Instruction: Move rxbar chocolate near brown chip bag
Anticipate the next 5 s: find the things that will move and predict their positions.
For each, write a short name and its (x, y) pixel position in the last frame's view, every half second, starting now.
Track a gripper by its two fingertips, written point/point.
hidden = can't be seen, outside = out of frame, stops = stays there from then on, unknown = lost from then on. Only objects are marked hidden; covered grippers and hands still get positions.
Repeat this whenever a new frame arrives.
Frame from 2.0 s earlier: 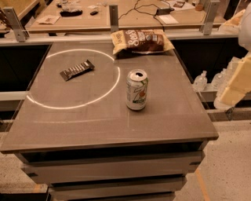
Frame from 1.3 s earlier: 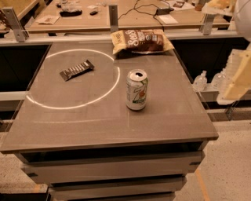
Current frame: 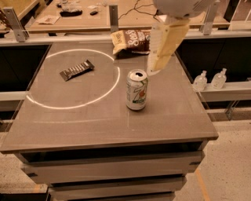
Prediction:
robot gripper with yellow fingers: (151, 74)/(140, 0) (134, 71)/(119, 0) (126, 69)/(111, 0) (106, 70)/(84, 0) (81, 72)/(50, 0) (62, 74)/(21, 0) (60, 76)/(19, 6) (70, 76)/(33, 17) (79, 76)/(44, 23) (89, 74)/(55, 26) (91, 74)/(56, 29)

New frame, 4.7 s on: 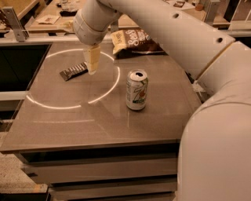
robot gripper with yellow fingers: (92, 74)/(58, 27) (91, 74)/(56, 30) (90, 74)/(53, 34) (88, 74)/(50, 37) (85, 73)/(48, 40) (89, 73)/(54, 44) (92, 72)/(61, 44) (92, 73)/(62, 46) (89, 77)/(59, 51) (85, 81)/(56, 56) (86, 82)/(59, 59)

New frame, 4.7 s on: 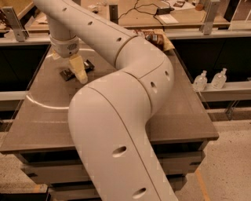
robot gripper with yellow fingers: (84, 83)/(55, 58) (87, 82)/(62, 60) (89, 81)/(69, 62) (91, 80)/(73, 63) (90, 80)/(73, 64) (90, 79)/(73, 64) (89, 79)/(73, 64) (89, 79)/(74, 65) (89, 79)/(74, 65) (89, 79)/(75, 65) (88, 78)/(76, 66)

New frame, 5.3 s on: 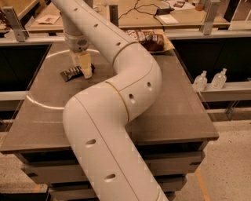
black rxbar chocolate bar: (78, 71) (78, 72) (79, 73) (79, 73) (77, 71) (76, 70) (77, 67) (83, 54) (89, 41) (86, 58) (90, 58)
robot gripper with yellow fingers: (88, 78)/(76, 67) (88, 78)/(77, 67) (88, 77)/(78, 68) (88, 76)/(79, 68) (86, 73)/(79, 66) (85, 72)/(78, 65) (86, 68)/(79, 61) (94, 57)/(86, 48) (102, 45)/(92, 34) (97, 64)/(88, 49) (97, 67)/(92, 50)

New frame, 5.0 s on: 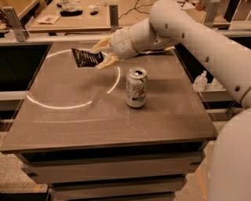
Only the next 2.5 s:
black rxbar chocolate bar: (90, 58) (95, 47) (104, 41) (112, 40) stops
robot gripper with yellow fingers: (97, 67)/(92, 50) (101, 58)/(98, 40) (108, 54)/(106, 36) (115, 54)/(114, 37) stops

